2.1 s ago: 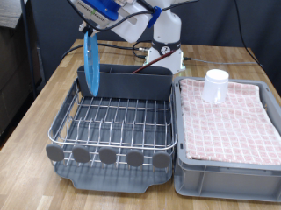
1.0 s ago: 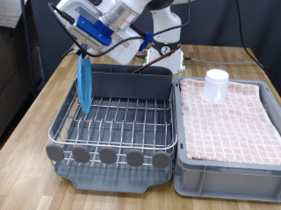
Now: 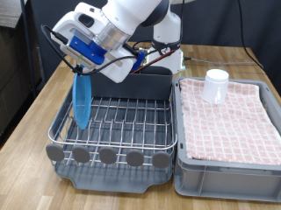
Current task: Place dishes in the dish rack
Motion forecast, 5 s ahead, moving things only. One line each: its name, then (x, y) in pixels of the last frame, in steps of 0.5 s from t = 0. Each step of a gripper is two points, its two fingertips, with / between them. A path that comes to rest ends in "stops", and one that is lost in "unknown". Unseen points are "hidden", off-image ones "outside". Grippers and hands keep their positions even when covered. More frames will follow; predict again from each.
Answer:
blue plate: (82, 98) (83, 106) (77, 110) (75, 111) stops
gripper: (75, 73)/(76, 73) (76, 82)/(76, 82) (75, 85)/(80, 88) (72, 84)/(96, 93) (71, 70)/(105, 76) (75, 43)/(110, 46) (89, 44)/(124, 47) (128, 43)/(163, 47) (168, 47)/(201, 48) (183, 44)/(215, 46) (193, 33)/(225, 35)

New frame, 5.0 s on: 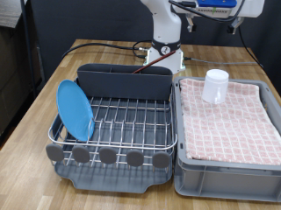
gripper: (193, 33)/(225, 35) (202, 33)/(234, 34) (200, 37)/(231, 38) (199, 50)/(229, 51) (205, 55)/(235, 56) (209, 58)/(238, 59) (213, 64)/(243, 65) (210, 78)/(239, 80) (207, 89)/(235, 91) (205, 95)/(232, 97) (205, 97)/(229, 99)

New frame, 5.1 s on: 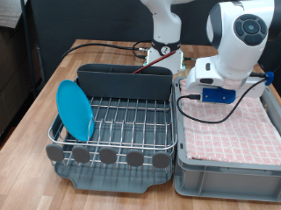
white mug: hidden hidden hidden (216, 76) (208, 74) (185, 80) (173, 91) (174, 95) (176, 103) (173, 116) (171, 130)
gripper: (205, 97)/(228, 99) (215, 98)/(219, 98) (218, 94)/(220, 94) (216, 83)/(219, 83) (212, 81)/(215, 81) (187, 84)/(190, 84) (174, 95)/(178, 95) (175, 100)/(178, 100) (178, 106)/(181, 107) (175, 123)/(178, 124) (172, 140)/(175, 140)

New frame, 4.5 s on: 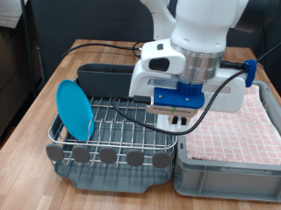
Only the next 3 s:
white mug: (173, 116) (171, 130) (168, 143) (165, 156) (162, 168) (161, 173) (161, 172)
gripper: (175, 123)/(178, 124) (172, 140)/(175, 140) (169, 150)/(173, 150) (166, 159)/(170, 159) (166, 165)/(169, 165) (160, 161)/(184, 161) (158, 149)/(196, 148)

